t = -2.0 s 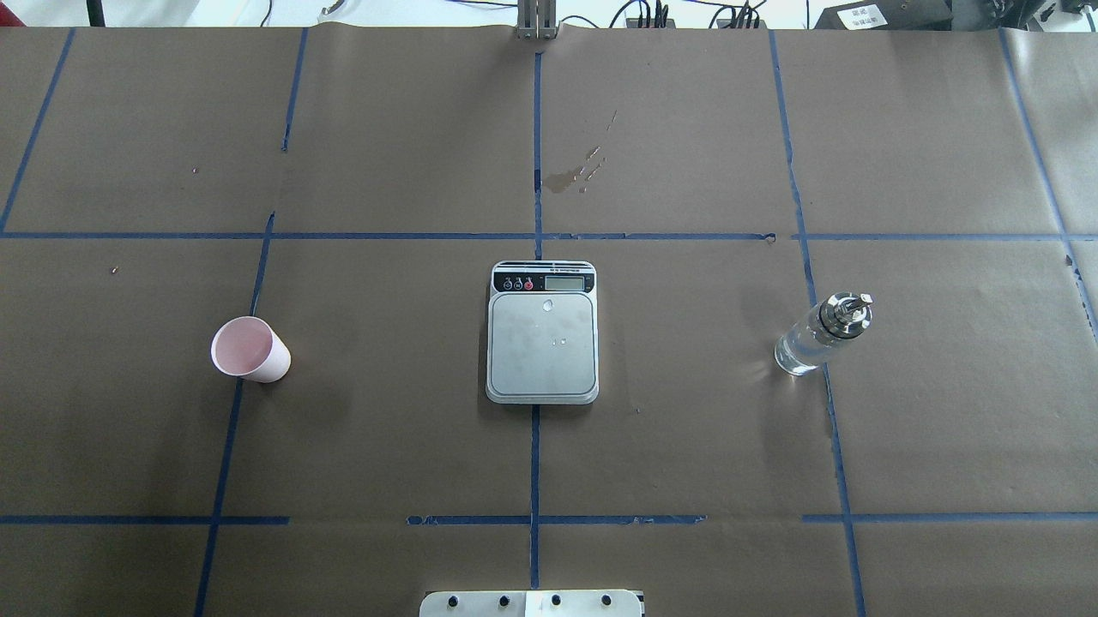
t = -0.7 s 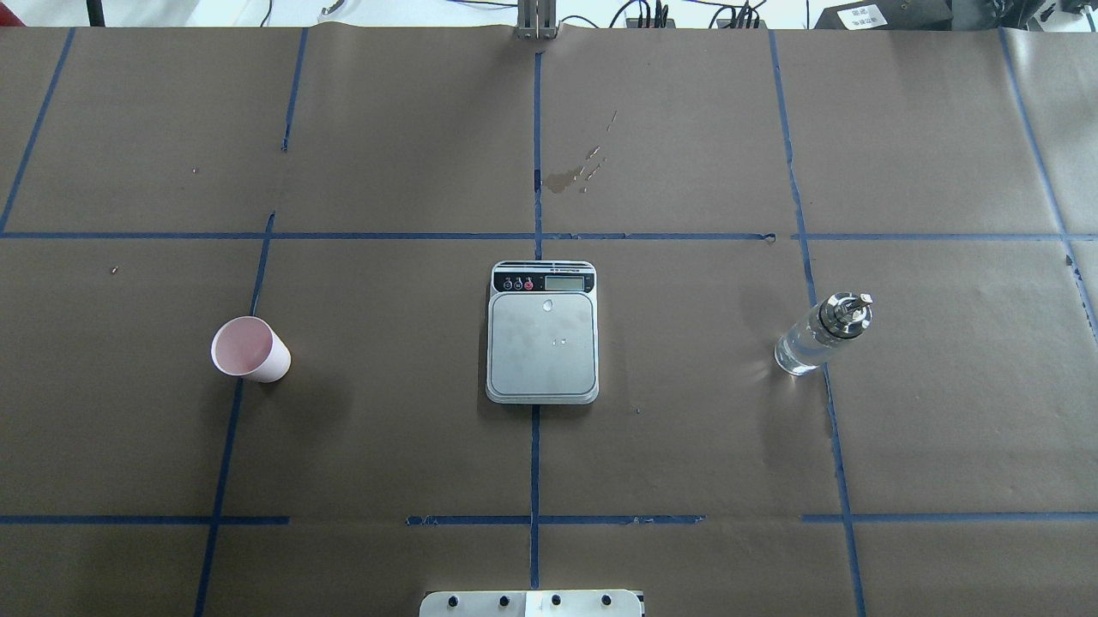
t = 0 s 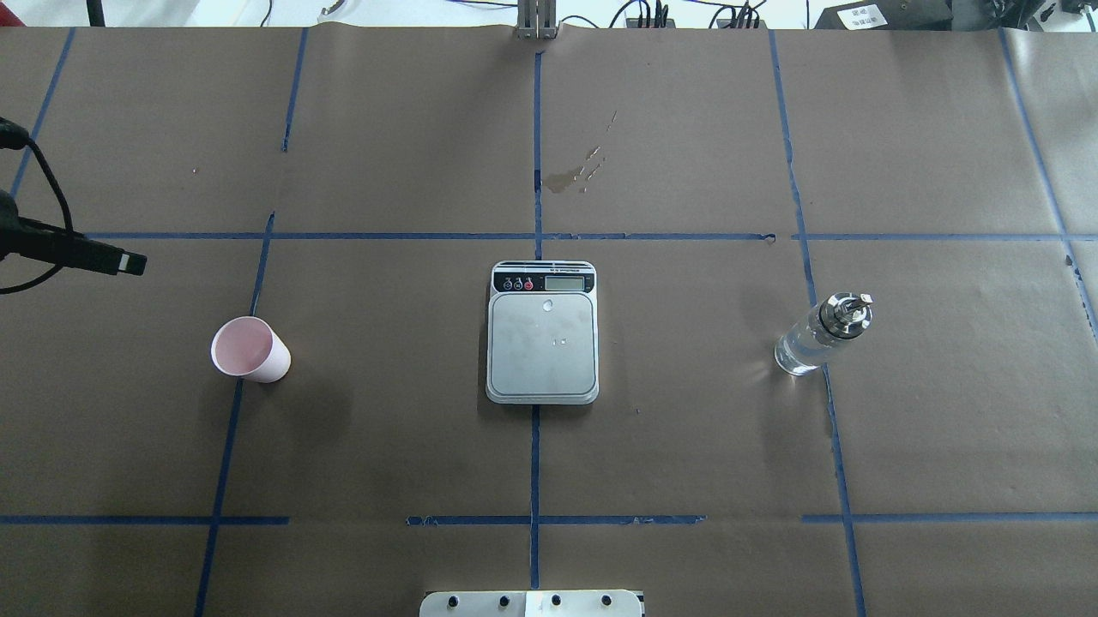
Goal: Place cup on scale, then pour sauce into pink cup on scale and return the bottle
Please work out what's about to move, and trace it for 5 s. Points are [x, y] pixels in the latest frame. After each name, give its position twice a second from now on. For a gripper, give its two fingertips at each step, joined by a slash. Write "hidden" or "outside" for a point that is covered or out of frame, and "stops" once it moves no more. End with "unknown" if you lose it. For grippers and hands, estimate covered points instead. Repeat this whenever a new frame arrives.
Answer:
pink cup: [250, 350] [250, 350] [250, 350] [251, 350] [256, 349] [260, 348] [272, 345] [324, 325] [376, 305] [480, 306] [527, 318]
robot's left gripper: [84, 245]/[139, 264] [127, 277]/[188, 273] [154, 321]/[216, 317] [162, 338]/[225, 335] [177, 355]/[239, 354] [205, 348]/[259, 346] [238, 348]/[243, 347] [251, 343]/[253, 343] [337, 313]/[339, 313] [454, 319]/[456, 318] [500, 332]/[502, 331]

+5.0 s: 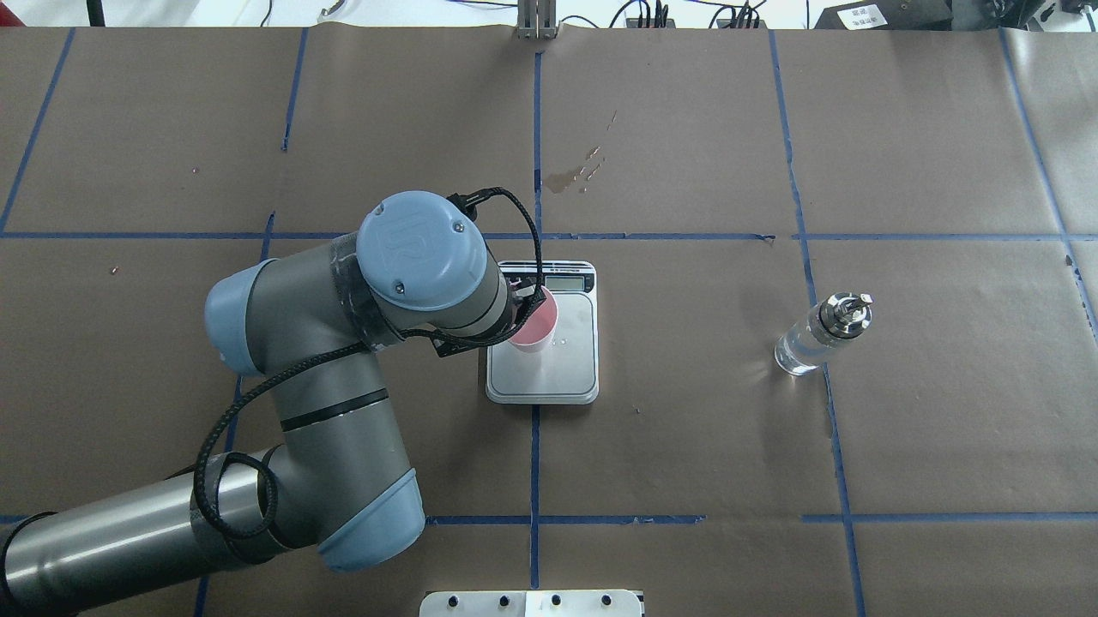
robot's left gripper: [500, 332]/[502, 331] [508, 342]/[510, 341] [498, 353]/[533, 336] [468, 345]/[539, 312] [398, 281]/[472, 244] [338, 240]/[416, 209] [235, 183]/[320, 168] [129, 163]/[215, 170] [16, 147]/[102, 179] outside/[80, 173] outside/[77, 168]
robot's right gripper: outside outside outside outside outside [1034, 305]/outside [896, 347]/[974, 359] [824, 380]/[899, 389] [800, 362]/[872, 365] [792, 361]/[859, 359] [777, 360]/[843, 356]

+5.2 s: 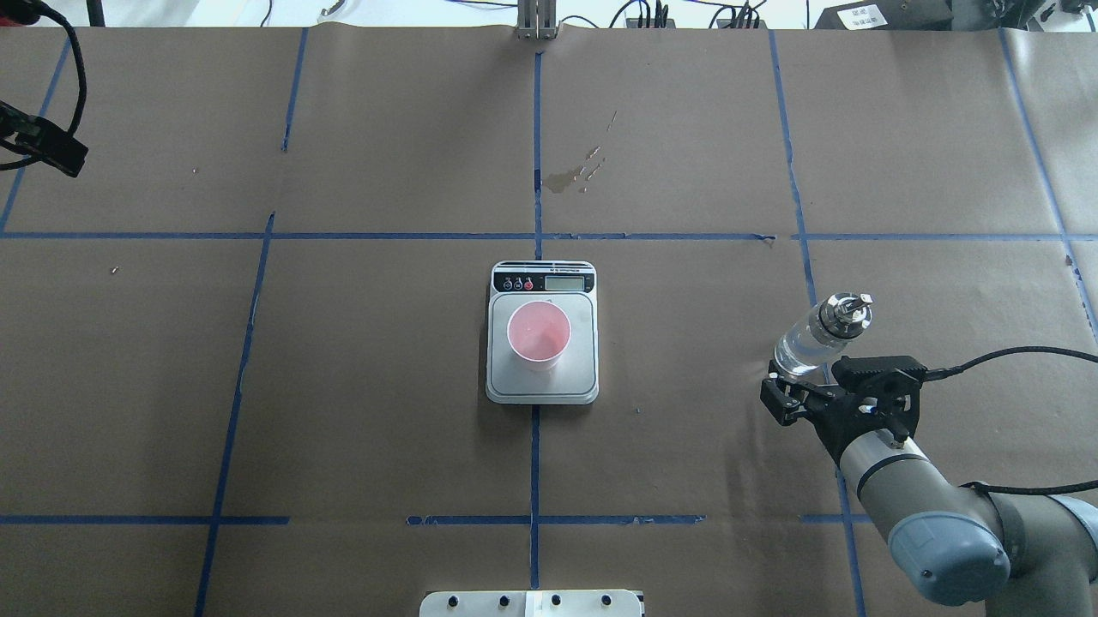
clear glass bottle with metal spout: [822, 334] [822, 334] [822, 334] [818, 328] [815, 323] [805, 307] [791, 281] [776, 256] [739, 265] [701, 275] [679, 278]
robot's left gripper: outside/[73, 167] outside/[71, 165] outside/[67, 158] outside/[60, 152] outside/[61, 151] outside/[61, 151] outside/[56, 152] outside outside outside outside
robot's right gripper: [774, 359]/[840, 354] [781, 349]/[847, 344] [785, 334]/[851, 330] [776, 328]/[842, 324] [779, 318]/[845, 314] [776, 298]/[822, 295] [769, 277]/[818, 268] [745, 261]/[797, 243] [733, 252]/[784, 223] [684, 272]/[723, 239] [663, 283]/[692, 252]

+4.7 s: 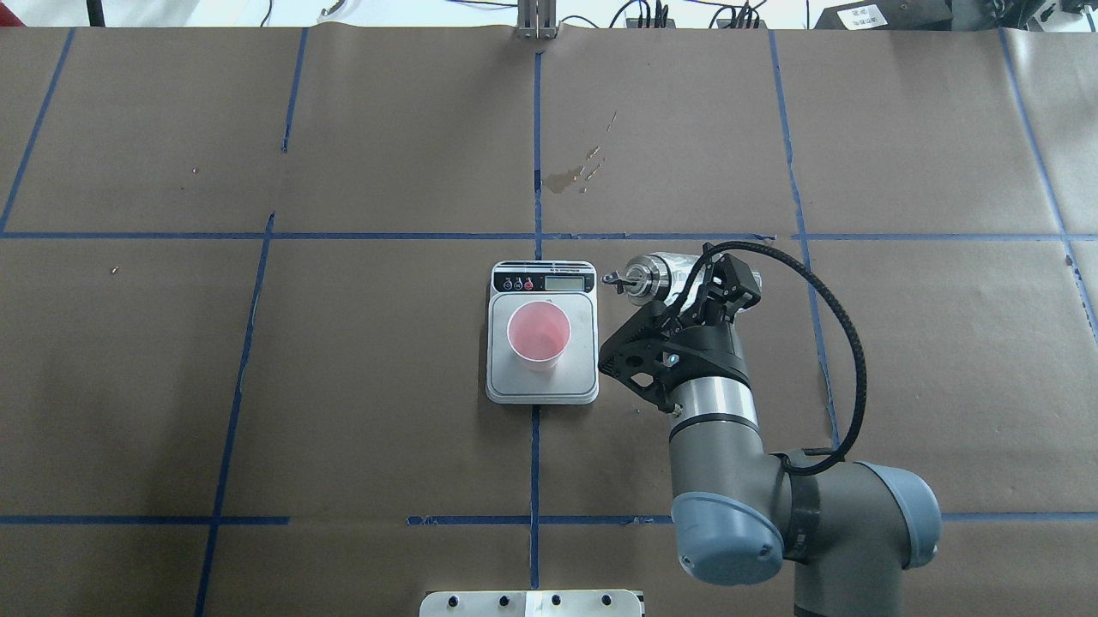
clear glass bottle with metal spout: [683, 279] [675, 278] [668, 275] [671, 262] [673, 251] [673, 245] [670, 252] [667, 265] [664, 278] [679, 277] [698, 277]
robot's right gripper: [671, 281]/[705, 248] [658, 278]/[680, 247] [663, 268]/[674, 239] [670, 252]/[670, 223] [674, 240]/[669, 211] [676, 232]/[670, 203] [675, 239]/[672, 210] [668, 257]/[674, 228] [655, 274]/[674, 243] [667, 274]/[699, 239] [677, 280]/[728, 253]

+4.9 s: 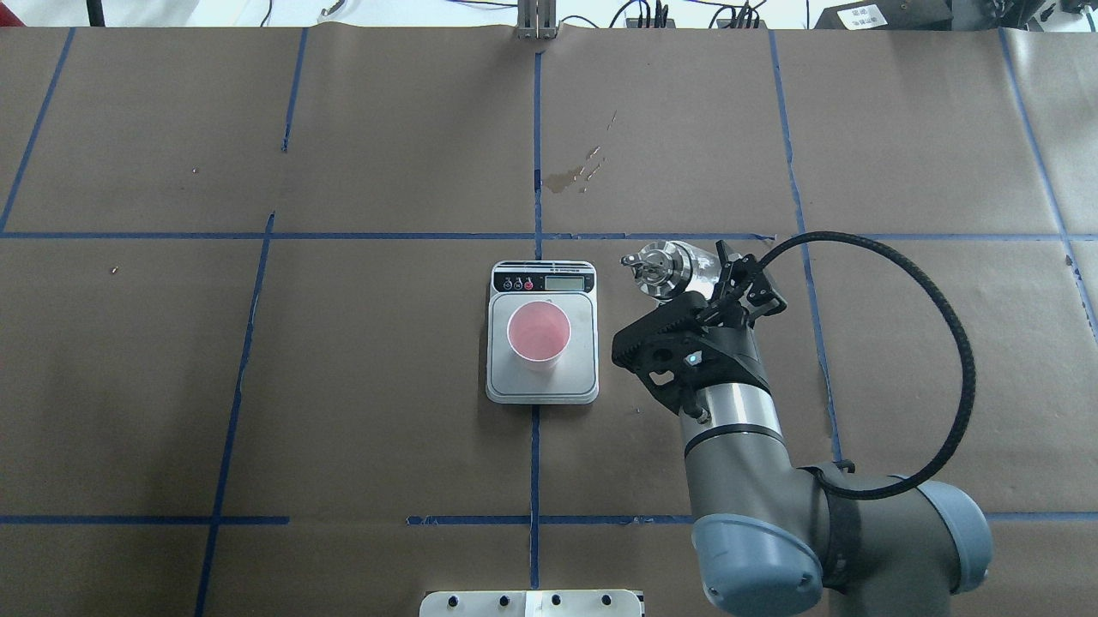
clear glass bottle with metal spout: [691, 276] [717, 282] [765, 294] [816, 307] [839, 318] stops
robot's right gripper: [672, 277]/[720, 248] [689, 284]/[746, 269] [739, 291]/[793, 285] [782, 299]/[833, 295] [807, 307]/[855, 307] [812, 311]/[861, 311] [814, 312]/[862, 312] [813, 301]/[861, 302] stops

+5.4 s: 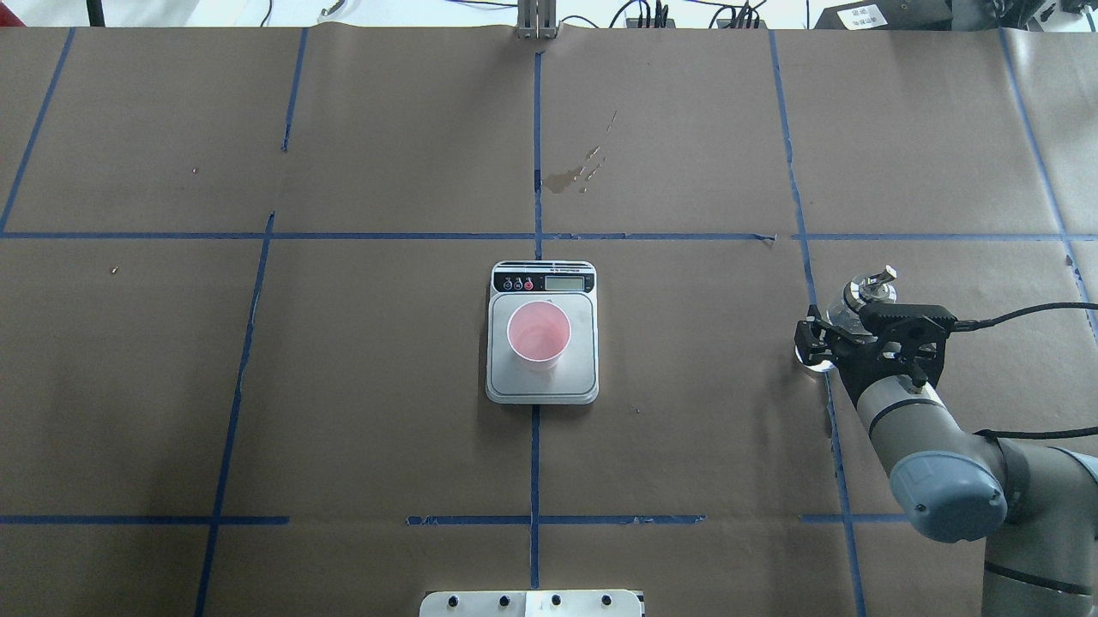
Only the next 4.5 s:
robot's right gripper: [813, 304]/[871, 305] [807, 309]/[875, 310] [807, 319]/[875, 320] [807, 343]/[876, 345] [819, 422]/[892, 423] [858, 449]/[942, 460] [961, 355]/[1043, 368] outside outside outside

